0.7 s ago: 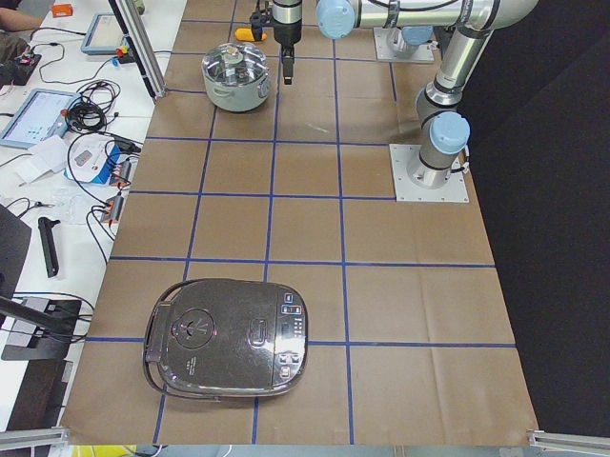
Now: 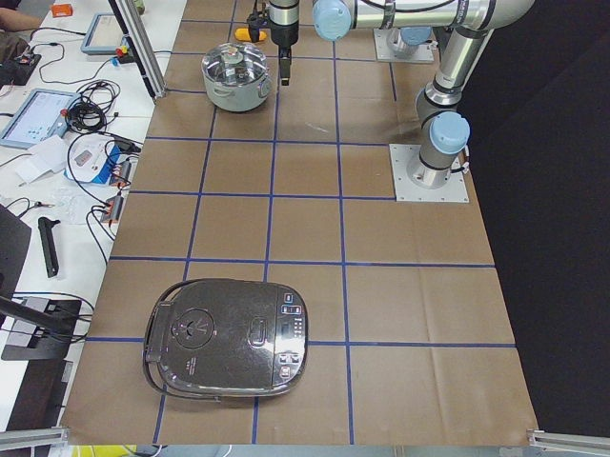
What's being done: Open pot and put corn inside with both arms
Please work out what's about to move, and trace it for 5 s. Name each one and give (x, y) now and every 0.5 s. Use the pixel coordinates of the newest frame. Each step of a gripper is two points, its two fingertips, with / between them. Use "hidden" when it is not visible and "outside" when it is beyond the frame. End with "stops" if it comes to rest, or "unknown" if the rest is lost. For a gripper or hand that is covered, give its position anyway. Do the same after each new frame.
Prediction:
glass pot lid: (234, 62) (234, 62) (234, 62) (234, 62) (234, 62) (234, 62) (231, 60) (222, 55) (214, 105) (220, 150) (225, 160)
yellow corn cob: (251, 35) (251, 35) (251, 35) (251, 35) hidden hidden hidden (258, 13) hidden hidden hidden
left gripper: (285, 86)/(285, 77) (265, 75)/(265, 66) (245, 64)/(245, 56) (226, 53)/(227, 46) (229, 56)/(230, 49) (232, 58)/(232, 52) (230, 56)/(230, 51) (223, 51)/(223, 45) (212, 102)/(213, 96) (218, 147)/(219, 141) (221, 156)/(222, 150)
right gripper: outside outside outside (246, 39)/(246, 31) (246, 32)/(246, 25) (247, 25)/(247, 19) (248, 20)/(248, 14) (252, 17)/(252, 11) (240, 41)/(240, 35) (236, 76)/(236, 71) (252, 36)/(252, 30)

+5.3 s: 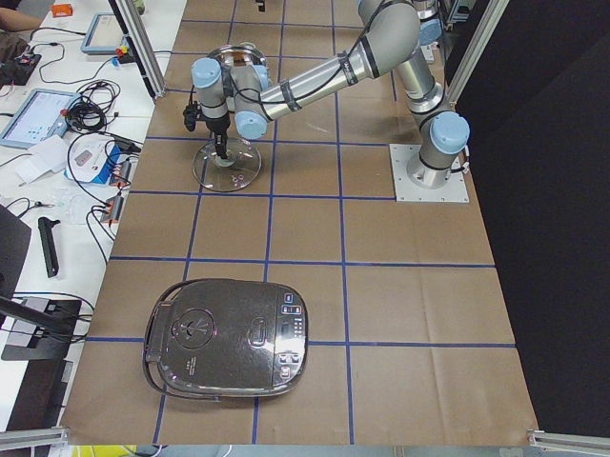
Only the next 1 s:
left gripper: (222, 160)/(223, 153) (236, 124)/(236, 116) (261, 89)/(261, 80)

